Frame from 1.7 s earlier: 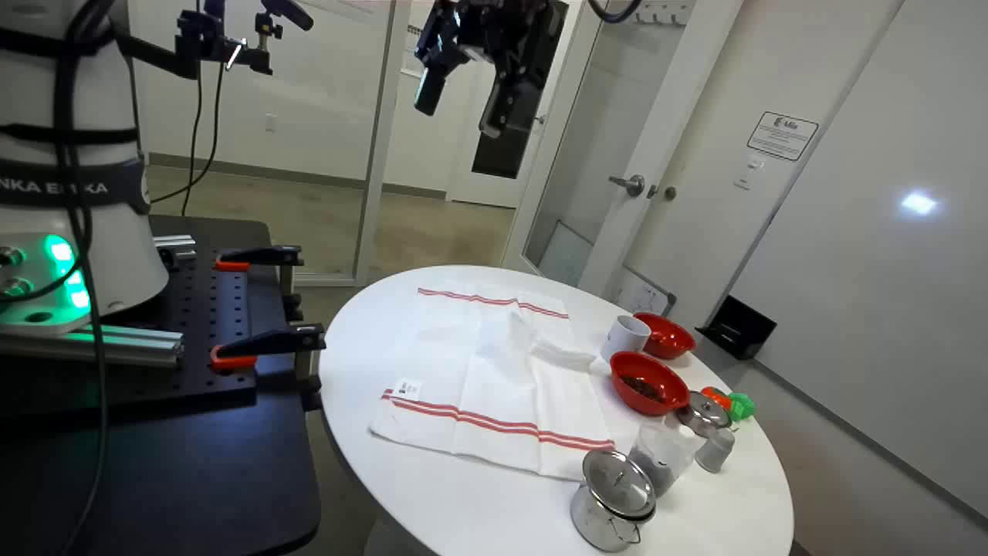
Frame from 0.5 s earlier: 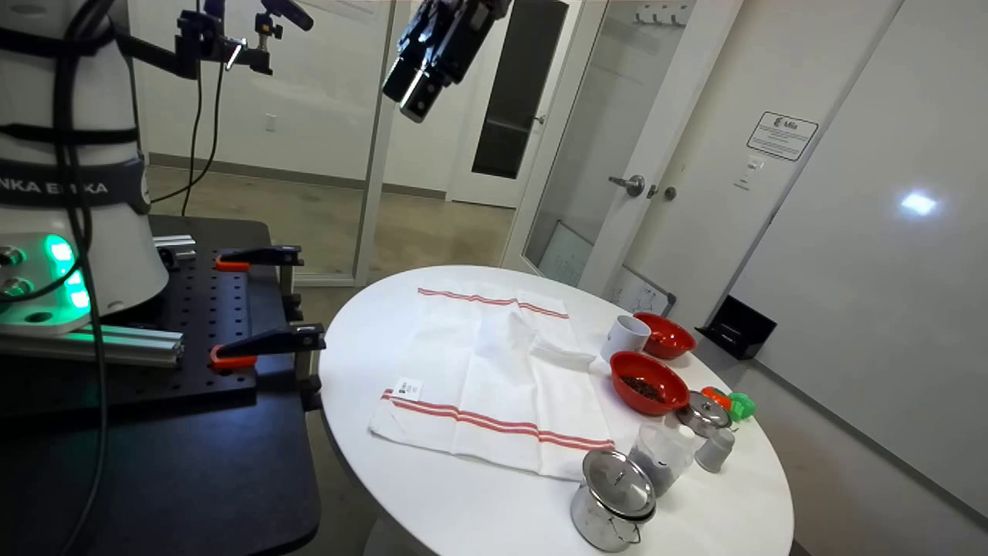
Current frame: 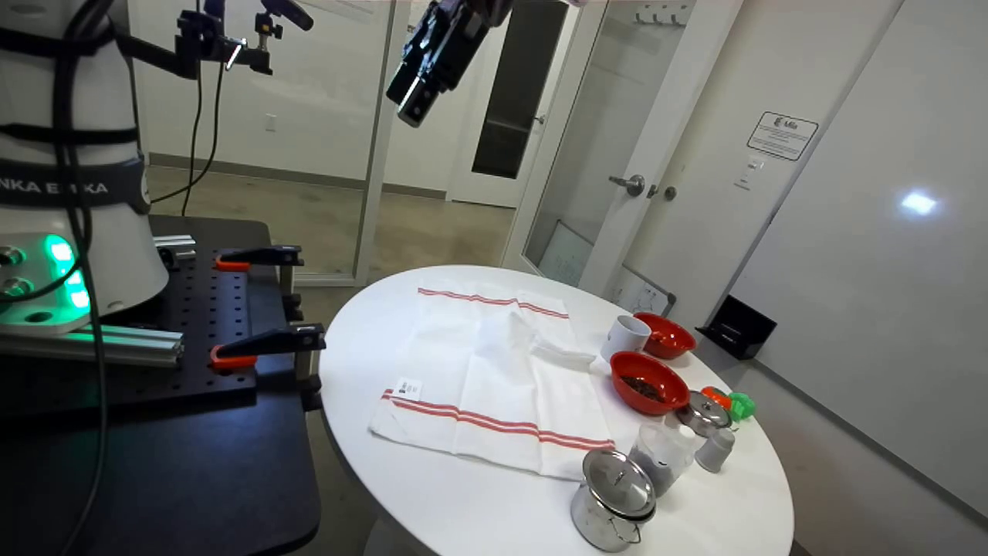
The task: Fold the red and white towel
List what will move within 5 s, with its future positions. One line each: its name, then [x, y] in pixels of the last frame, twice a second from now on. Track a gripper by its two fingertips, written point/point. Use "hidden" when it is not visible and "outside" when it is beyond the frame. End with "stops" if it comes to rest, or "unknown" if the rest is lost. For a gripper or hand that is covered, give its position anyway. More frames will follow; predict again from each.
gripper: [412, 125]/[399, 106] [479, 169]/[457, 146] [519, 191]/[498, 175] [556, 236]/[540, 220] [561, 247]/[546, 231] [548, 275]/[539, 260] [546, 295]/[543, 280] [532, 313]/[530, 296] [518, 328]/[515, 312] [513, 336]/[511, 327] [523, 315]/[523, 315]

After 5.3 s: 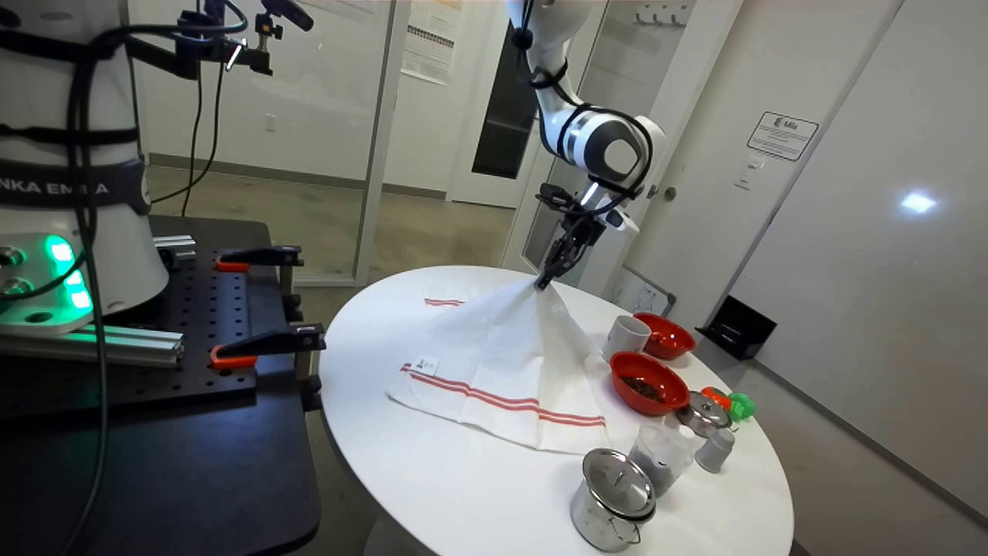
white towel with red stripes: [505, 368] [516, 350] [532, 328] [540, 318] [532, 340] [525, 352] [521, 361] stops
gripper: [539, 290]/[539, 290] [556, 259]/[555, 259] [580, 223]/[580, 222] [582, 224]/[582, 224] [571, 268]/[571, 268] [551, 291]/[551, 291] [530, 330]/[531, 330] [502, 343]/[502, 343] [497, 339]/[511, 348] [501, 310]/[533, 329] [519, 284]/[552, 298]

